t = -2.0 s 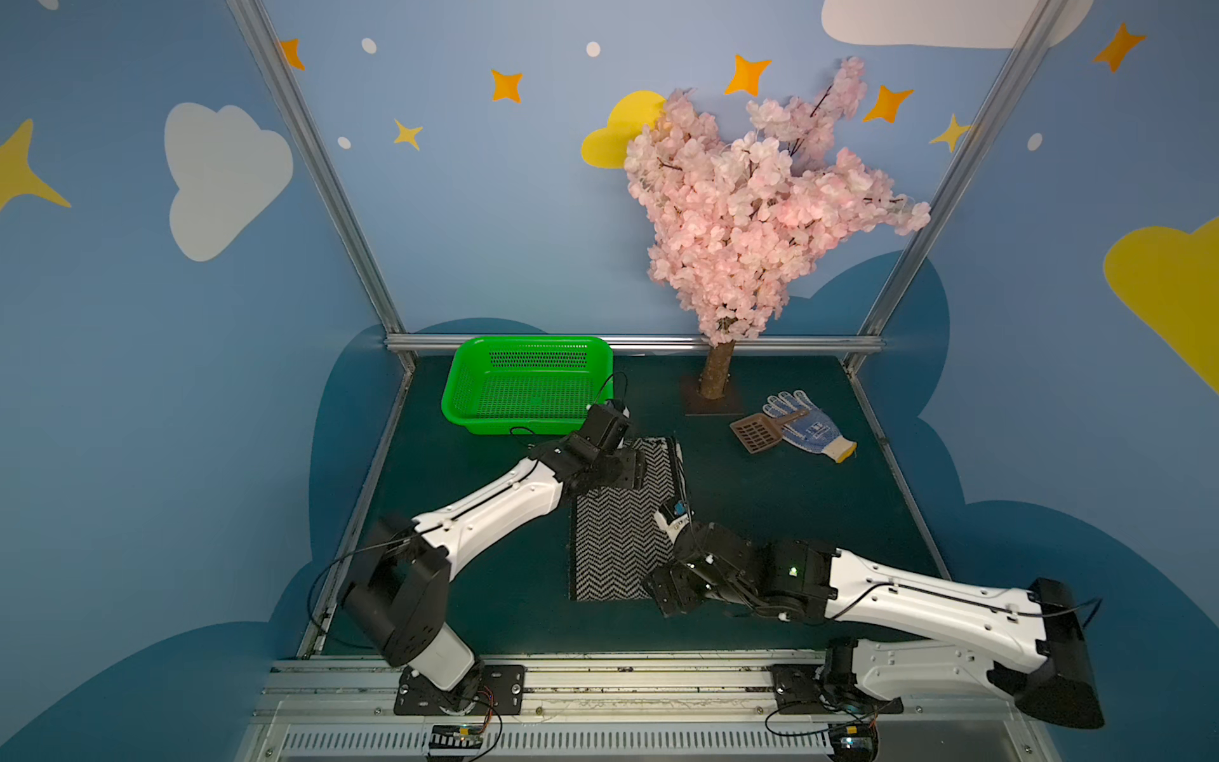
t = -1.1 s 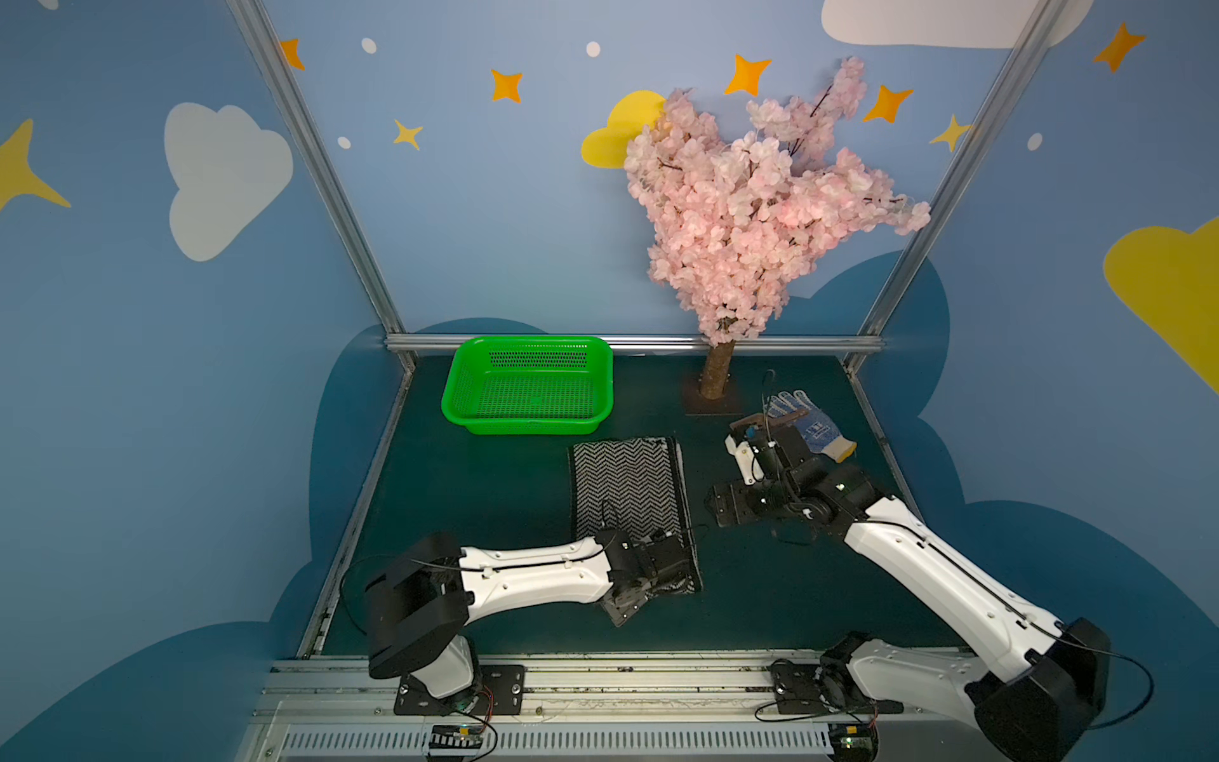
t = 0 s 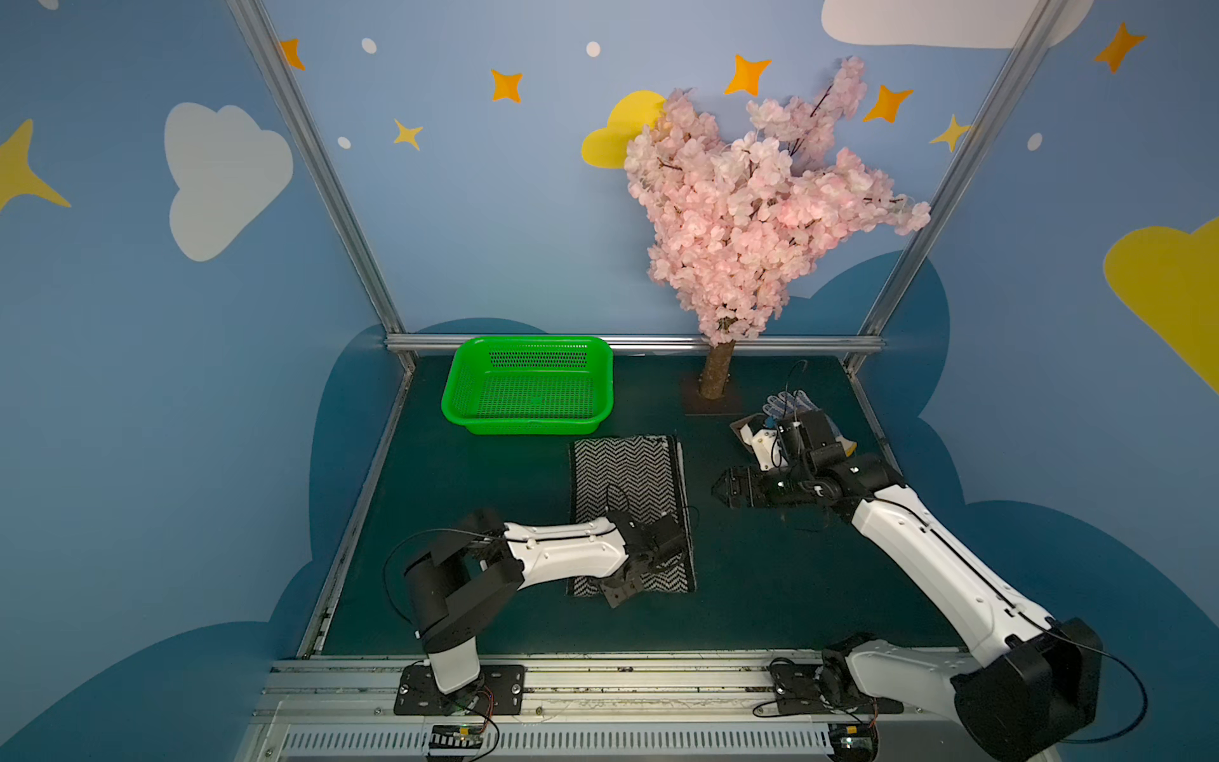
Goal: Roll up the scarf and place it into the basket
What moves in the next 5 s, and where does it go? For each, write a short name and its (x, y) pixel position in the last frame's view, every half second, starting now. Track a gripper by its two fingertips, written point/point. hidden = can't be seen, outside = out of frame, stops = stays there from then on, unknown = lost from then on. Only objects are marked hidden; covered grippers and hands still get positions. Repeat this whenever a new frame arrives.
left gripper: (613, 606)/(644, 587) (604, 570)/(627, 554) (596, 568)/(621, 552) (589, 565)/(611, 550) (578, 555)/(598, 542) (572, 536)/(590, 521) (566, 531)/(580, 510) (564, 554)/(575, 524) (568, 570)/(577, 538) (584, 561)/(590, 531) (580, 550)/(586, 526)
right gripper: (724, 507)/(718, 478) (697, 562)/(682, 537) (686, 594)/(665, 570) (672, 601)/(649, 581) (671, 594)/(648, 576) (668, 593)/(645, 572) (650, 574)/(627, 553) (650, 569)/(630, 548) stops

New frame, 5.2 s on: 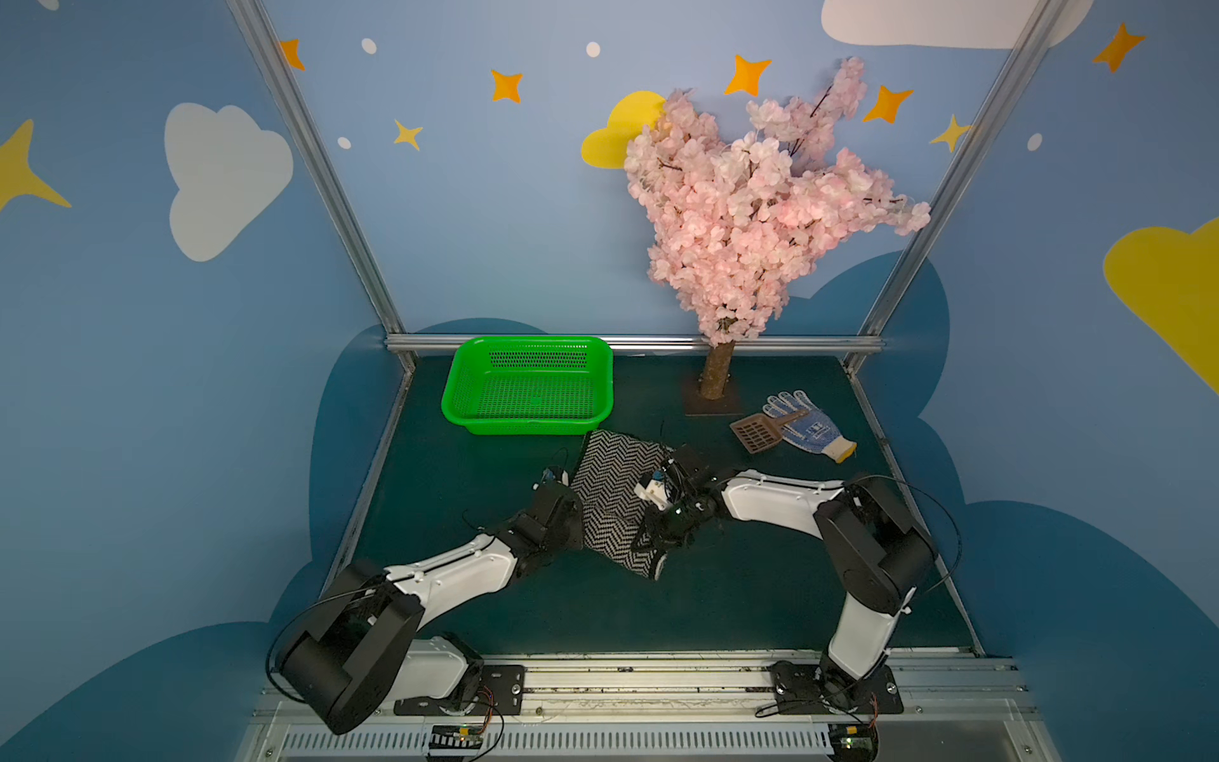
left gripper: (579, 547)/(585, 524) (582, 541)/(588, 518) (587, 535)/(595, 513) (593, 530)/(600, 509) (592, 525)/(597, 504) (586, 522)/(592, 501) (586, 519)/(590, 499) (585, 512)/(585, 488) (576, 529)/(571, 502) (588, 522)/(589, 499) (605, 508)/(613, 486)
right gripper: (653, 560)/(634, 541) (658, 548)/(637, 534) (657, 551)/(635, 533) (641, 571)/(619, 547) (620, 580)/(601, 557) (608, 567)/(590, 546) (629, 563)/(609, 541) (649, 557)/(627, 539) (654, 542)/(633, 527) (661, 536)/(641, 520) (664, 530)/(645, 515)

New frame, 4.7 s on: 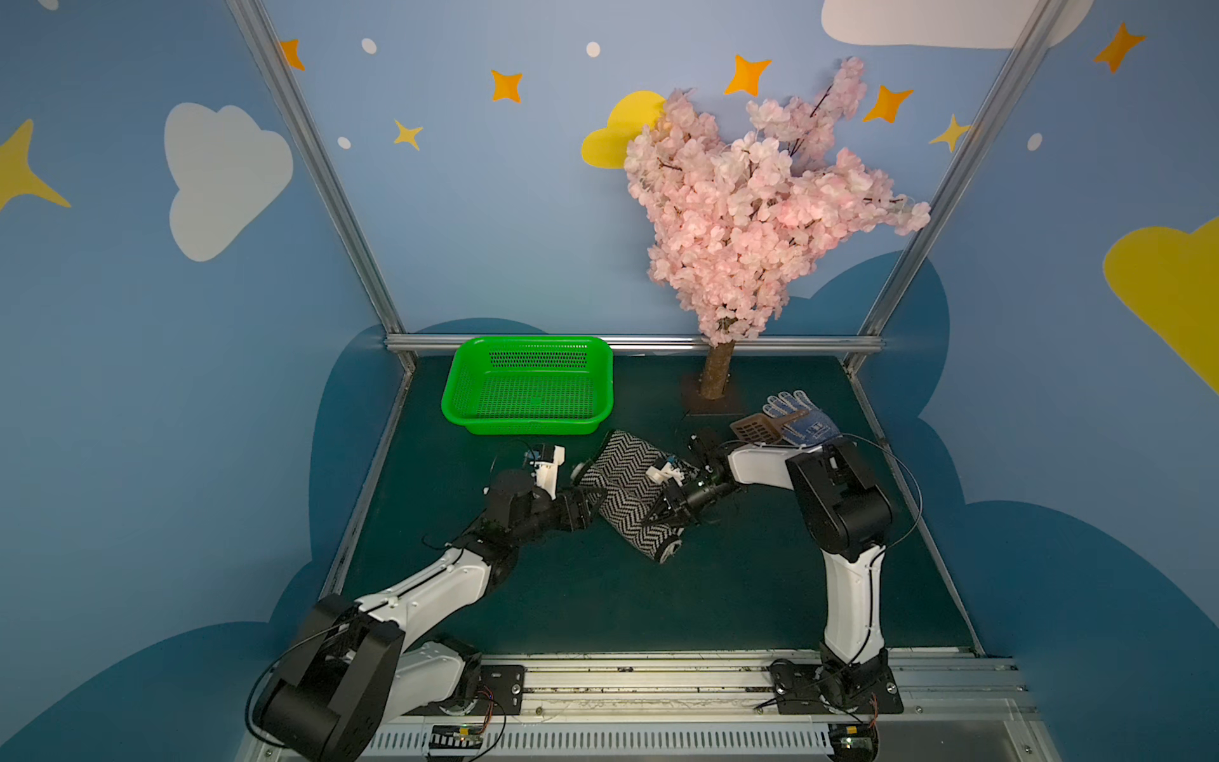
black and white zigzag scarf: (638, 493) (644, 489) (648, 487) (649, 481) (649, 480) (649, 482) (656, 490) stops
left gripper: (596, 514)/(602, 493) (611, 502)/(621, 480) (607, 493)/(615, 472) (605, 482)/(612, 463) (603, 478)/(609, 459) (602, 478)/(608, 459) (603, 495)/(608, 474) (610, 511)/(614, 490) stops
right gripper: (665, 533)/(646, 518) (663, 528)/(644, 512) (664, 525)/(645, 510) (657, 523)/(639, 504) (651, 531)/(632, 513) (650, 531)/(629, 514) (665, 539)/(647, 523) (676, 544)/(661, 526) (666, 539)/(645, 520) (635, 546)/(616, 526) (623, 542)/(602, 521)

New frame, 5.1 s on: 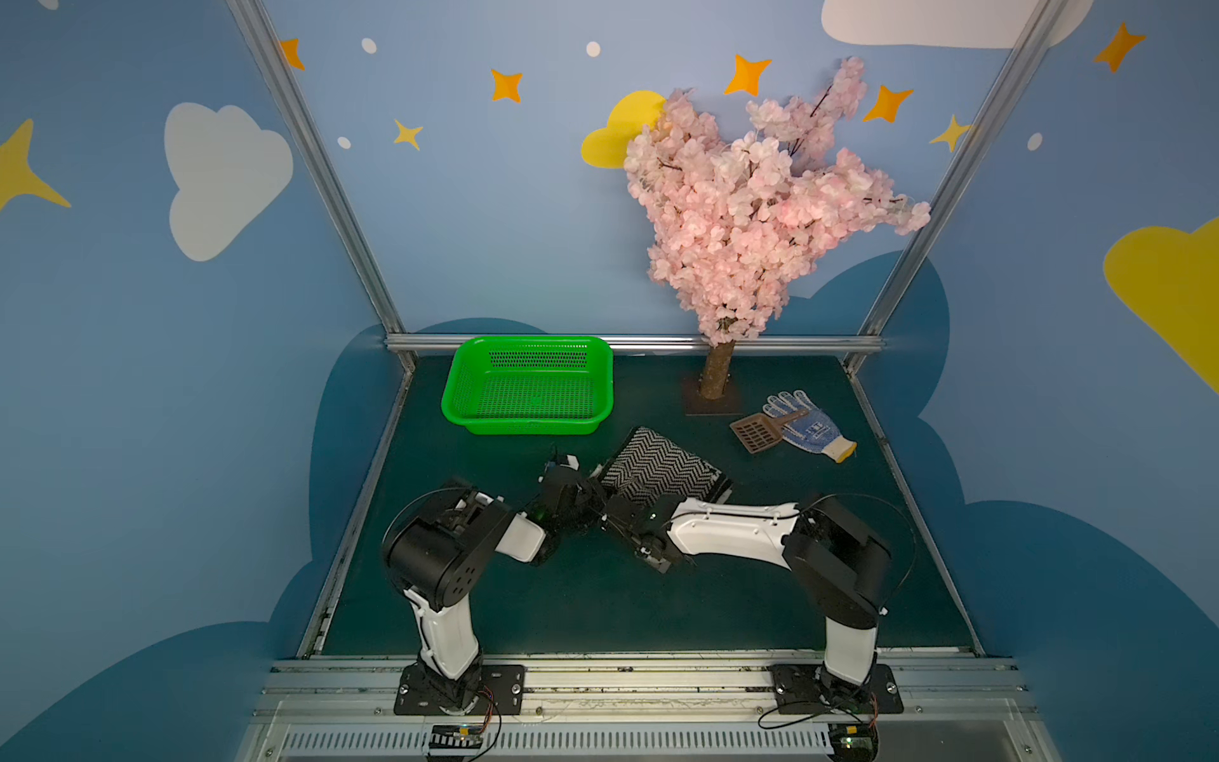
black and white zigzag scarf: (661, 490) (656, 492) (645, 507) (645, 508) (649, 505) (651, 502) stops
left gripper: (604, 509)/(608, 488) (596, 505)/(600, 484) (582, 497)/(586, 472) (592, 495)/(590, 468) (619, 483)/(624, 457) (622, 479)/(629, 455) (619, 479)/(626, 454) (618, 478)/(627, 453) (620, 478)/(633, 452) (621, 474)/(634, 451) (602, 481)/(617, 453)
right gripper: (625, 539)/(604, 518) (670, 543)/(649, 524) (659, 542)/(638, 523) (667, 544)/(650, 527) (672, 542)/(654, 526) (669, 541)/(651, 525) (665, 541)/(645, 524) (644, 544)/(624, 527) (598, 551)/(579, 534) (598, 549)/(581, 530) (665, 544)/(644, 528)

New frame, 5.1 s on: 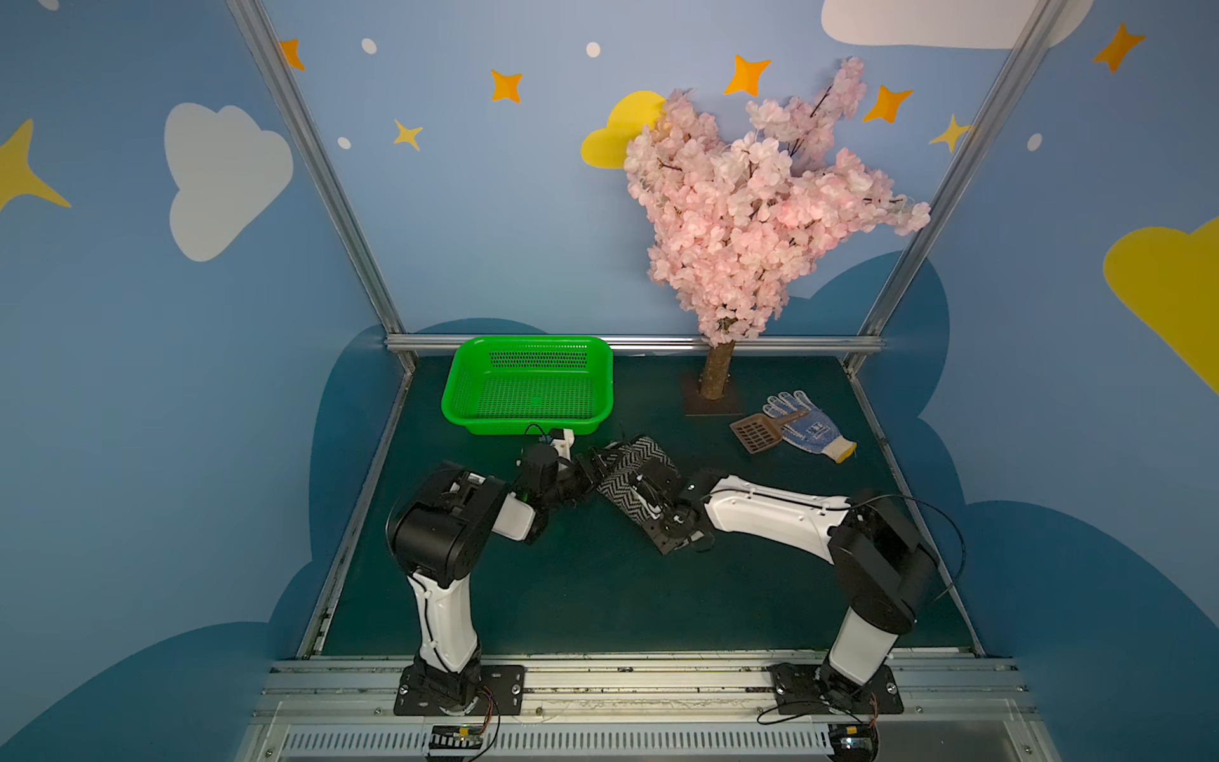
left gripper: (598, 482)/(613, 453) (601, 487)/(607, 461) (614, 488)/(613, 463) (626, 491)/(627, 468) (635, 490)/(641, 466) (636, 481)/(643, 461) (648, 465)/(659, 448) (646, 471)/(659, 455) (638, 478)/(653, 461) stops
right gripper: (678, 543)/(657, 528) (672, 545)/(655, 526) (678, 543)/(664, 524) (674, 545)/(661, 530) (672, 547)/(661, 531) (676, 541)/(664, 524) (688, 522)/(672, 501) (689, 522)/(676, 501) (695, 490)/(682, 471) (686, 490)/(669, 471) (665, 495)/(648, 482)

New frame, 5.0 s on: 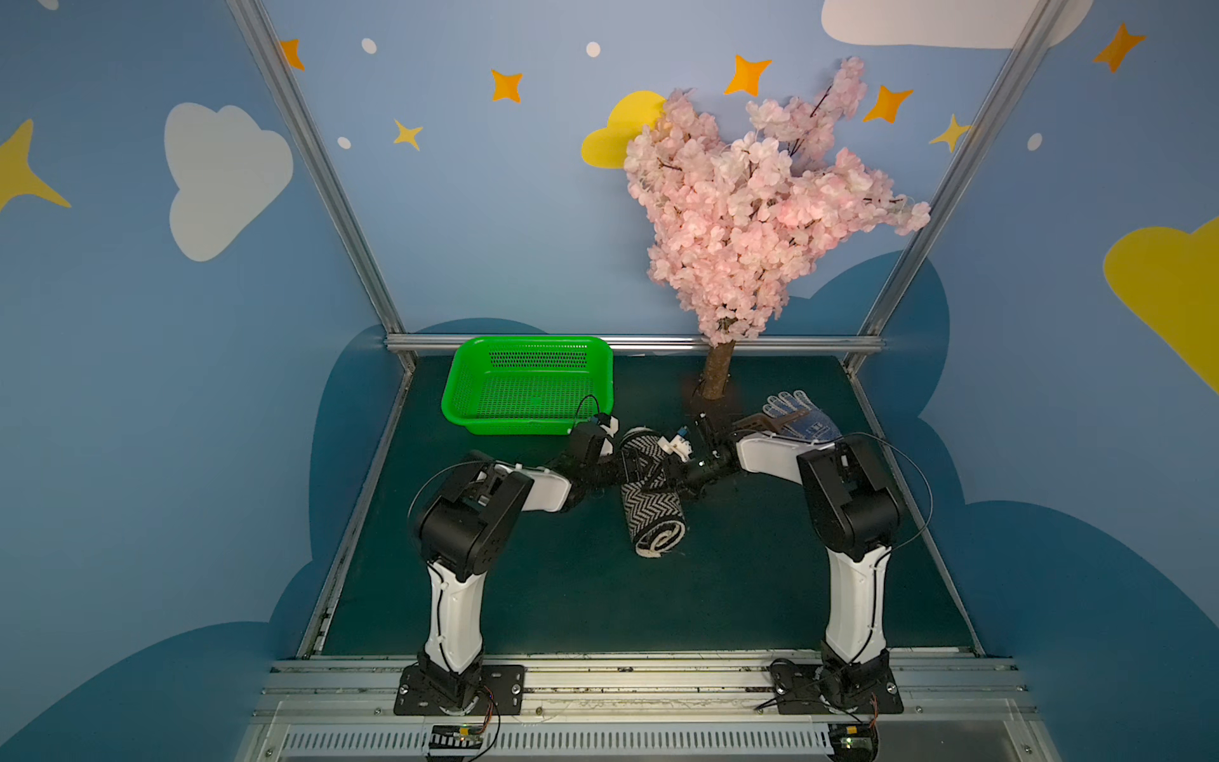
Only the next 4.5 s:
black and white zigzag scarf: (651, 491) (646, 495) (636, 466) (611, 396) (586, 363) (591, 387) (600, 396) stops
green plastic basket: (530, 385) (530, 385) (530, 385) (530, 385) (530, 386) (536, 391) (546, 399) stops
left gripper: (634, 482)/(649, 463) (625, 486)/(636, 467) (587, 479)/(582, 456) (556, 469)/(543, 446) (551, 482)/(538, 461) (554, 489)/(541, 468) (554, 495)/(541, 474) (551, 501)/(538, 478) (543, 501)/(530, 478) (519, 506)/(504, 481)
right gripper: (665, 495)/(648, 482) (659, 501)/(642, 490) (651, 471)/(632, 461) (625, 407)/(607, 396) (598, 381)/(581, 368) (606, 406)/(589, 392) (612, 412)/(596, 399) (599, 408)/(582, 394) (606, 410)/(589, 394) (629, 425)/(620, 399)

